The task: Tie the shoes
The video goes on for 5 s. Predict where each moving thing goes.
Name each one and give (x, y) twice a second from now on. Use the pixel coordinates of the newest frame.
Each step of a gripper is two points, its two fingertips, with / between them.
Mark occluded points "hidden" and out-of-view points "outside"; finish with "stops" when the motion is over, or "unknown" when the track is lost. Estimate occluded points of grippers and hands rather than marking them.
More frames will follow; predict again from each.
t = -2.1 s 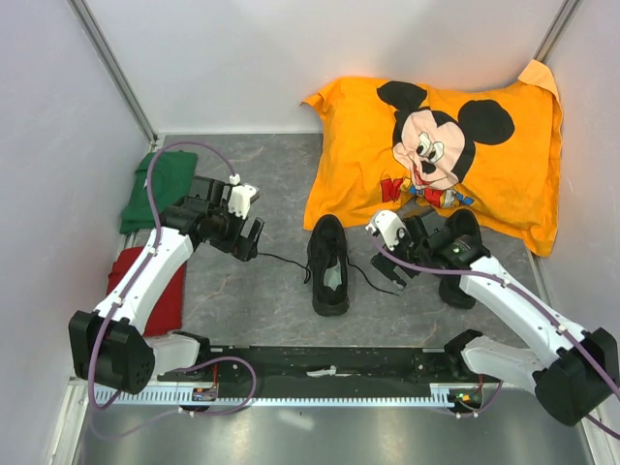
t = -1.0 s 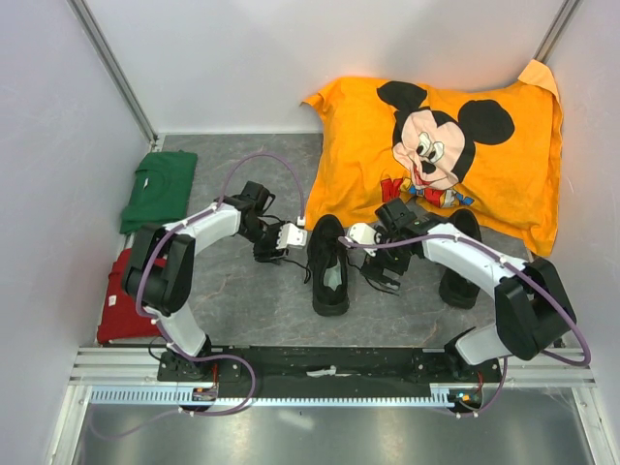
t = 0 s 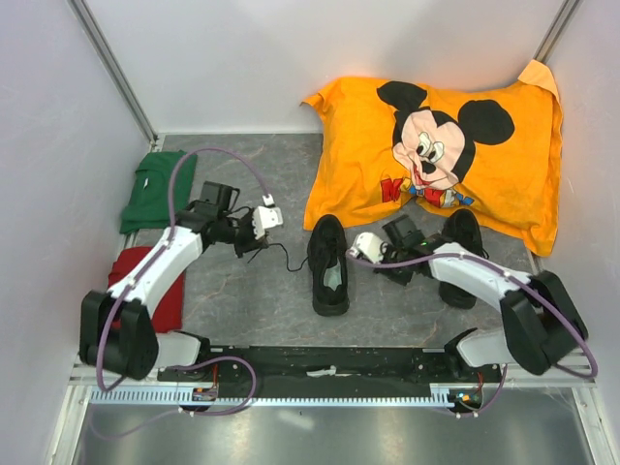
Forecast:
black shoelace: (320, 257) (311, 237) (294, 253) (296, 253) (301, 248) (307, 243) (310, 241) (310, 241) (305, 239) (297, 243) (308, 257)
robot's left gripper: (268, 245)/(268, 245) (255, 222)/(255, 222) (249, 270)/(249, 270) (255, 281)/(255, 281) (283, 199)/(283, 199) (291, 187)/(291, 187) (290, 189)/(290, 189) (289, 192)/(289, 192) (285, 202)/(285, 202) (249, 239)/(249, 239) (242, 271)/(244, 277)
robot's right gripper: (391, 276)/(391, 276) (358, 199)/(358, 199) (273, 233)/(273, 233) (265, 263)/(266, 236) (315, 219)/(324, 191) (286, 259)/(285, 241) (294, 273)/(291, 257) (294, 274)/(293, 268) (292, 264)/(292, 264) (313, 235)/(313, 235) (333, 250)/(333, 250)

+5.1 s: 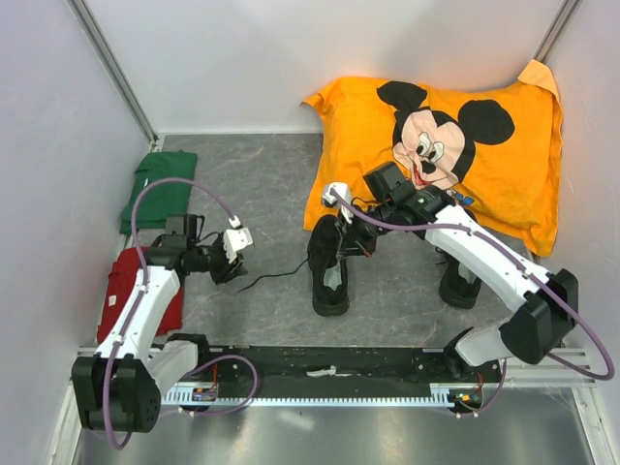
robot's left gripper: (245, 262)/(248, 271) (313, 227)/(315, 236) (331, 241)/(332, 251) (330, 256)/(330, 262) (330, 258)/(330, 258) (333, 252)/(333, 252) (331, 252)/(331, 252) stops
robot's right gripper: (337, 255)/(337, 255) (350, 280)/(350, 280) (351, 283)/(351, 283) (350, 281)/(350, 281) (351, 276)/(351, 276) (349, 275)/(349, 275) (343, 262)/(343, 262) (339, 261)/(339, 261) (339, 261)/(339, 261) (344, 265)/(344, 265) (344, 266)/(344, 266)

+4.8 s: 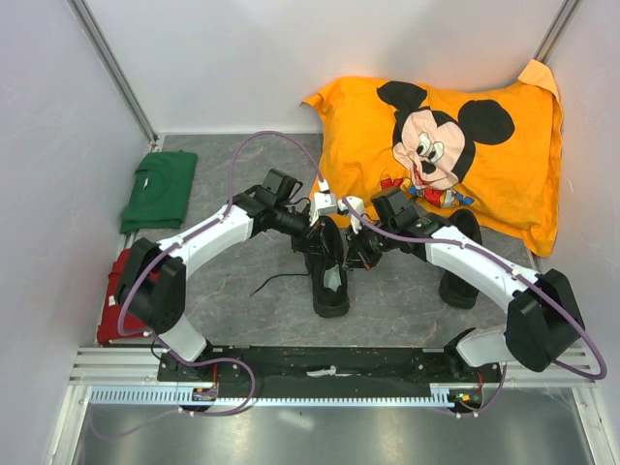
robot's right gripper: (344, 266)/(344, 266) (345, 266)/(345, 266) (349, 266)/(349, 266) (347, 261)/(347, 261) (348, 262)/(348, 262) (348, 264)/(348, 264) (348, 264)/(348, 264) (348, 264)/(348, 264) (345, 262)/(345, 262) (333, 262)/(333, 262) (334, 249)/(334, 249)

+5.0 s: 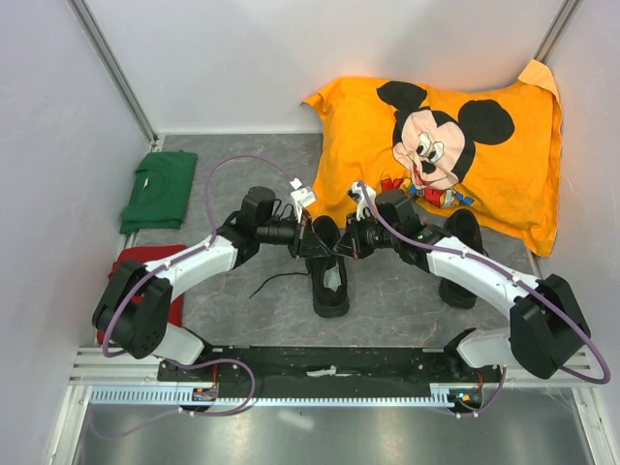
robot's left gripper: (331, 253)/(331, 253) (331, 255)/(331, 255) (307, 231)/(313, 238) (311, 236)/(313, 250) (322, 244)/(321, 253) (308, 236)/(308, 236) (304, 230)/(304, 230) stops
robot's right gripper: (334, 250)/(334, 250) (329, 258)/(329, 258) (327, 256)/(327, 256) (327, 257)/(327, 257) (327, 257)/(327, 257) (324, 252)/(333, 242) (289, 276)/(290, 252) (276, 289)/(275, 271) (267, 276)/(268, 256) (271, 271)/(271, 270) (274, 258)/(274, 258)

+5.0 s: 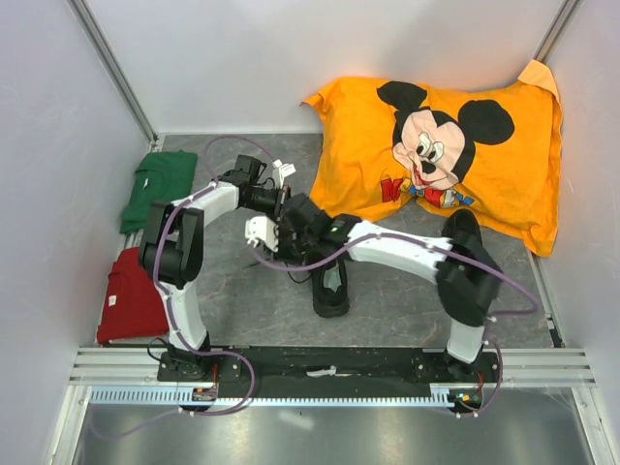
black shoelace: (303, 250) (326, 239) (335, 242) (335, 250) (335, 256) (338, 264) (340, 267) (340, 267) (340, 267) (341, 264) (344, 260)
robot's left gripper: (306, 229)/(306, 229) (286, 220)/(286, 220) (256, 235)/(256, 235) (247, 238)/(247, 238) (238, 244)/(238, 244) (258, 264)/(258, 265) (260, 230)/(268, 245) (294, 250)/(295, 269) (311, 266)/(312, 273) (315, 266)/(315, 266) (318, 254)/(318, 254)
robot's right gripper: (274, 258)/(274, 258) (360, 210)/(360, 210) (404, 239)/(404, 239) (424, 248)/(424, 248) (428, 254)/(428, 254) (412, 270)/(412, 270) (395, 245)/(415, 220) (380, 234)/(397, 208) (382, 258)/(398, 234) (376, 272)/(388, 250) (373, 272)/(381, 259)

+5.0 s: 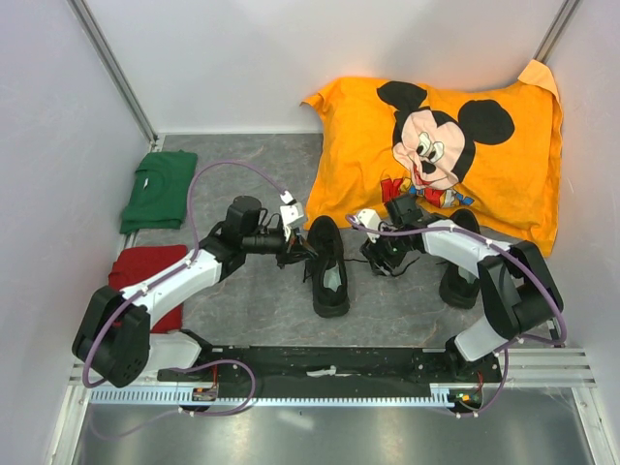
black shoelace: (344, 260) (341, 255) (334, 244) (323, 243) (321, 245) (323, 248) (322, 251) (322, 251) (321, 251) (318, 250) (316, 250)
robot's left gripper: (318, 255)/(318, 255) (319, 250)/(319, 250) (321, 251)/(321, 251) (321, 253)/(321, 253) (322, 253)/(322, 253) (322, 254)/(322, 254) (323, 253)/(323, 253) (324, 253)/(324, 253) (324, 251)/(325, 253) (292, 220)/(294, 235) (302, 229)/(298, 244)
robot's right gripper: (374, 273)/(382, 259) (390, 272)/(392, 269) (373, 209)/(373, 209) (293, 221)/(294, 220) (311, 225)/(318, 212) (320, 240)/(323, 231) (325, 252)/(326, 245) stops

